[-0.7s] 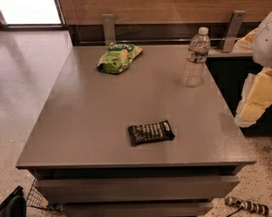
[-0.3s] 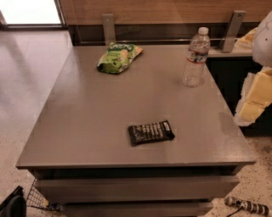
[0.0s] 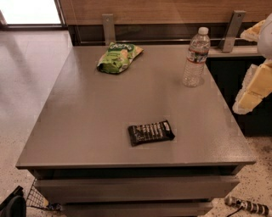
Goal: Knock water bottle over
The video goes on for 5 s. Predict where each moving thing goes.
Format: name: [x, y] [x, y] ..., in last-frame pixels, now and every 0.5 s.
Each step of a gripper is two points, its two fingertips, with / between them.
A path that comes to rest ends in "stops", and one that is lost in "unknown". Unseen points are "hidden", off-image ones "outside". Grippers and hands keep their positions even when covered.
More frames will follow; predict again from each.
robot gripper: [237, 110]/[242, 36] [234, 89]/[254, 23] [228, 75]/[256, 20] [219, 68]/[250, 24] [208, 68]/[238, 33] [202, 69]/[228, 38] [195, 70]/[219, 43] [190, 69]/[209, 49] [188, 64]/[201, 52] [188, 62]/[197, 53] [187, 62]/[195, 54]

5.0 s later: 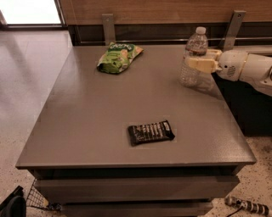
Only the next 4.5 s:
clear plastic water bottle: [193, 58] [196, 49] [198, 48] [199, 52] [200, 56] [199, 64] [194, 71] [190, 76] [186, 77] [184, 77]
robot gripper: [187, 62]/[195, 54] [189, 53]/[196, 45] [190, 53]/[196, 44] [191, 57]/[197, 48] [191, 61]/[197, 51] [189, 69]/[195, 59] [185, 76]/[191, 65] [180, 81]/[186, 70] [178, 83]/[183, 71] [175, 84]/[181, 71]

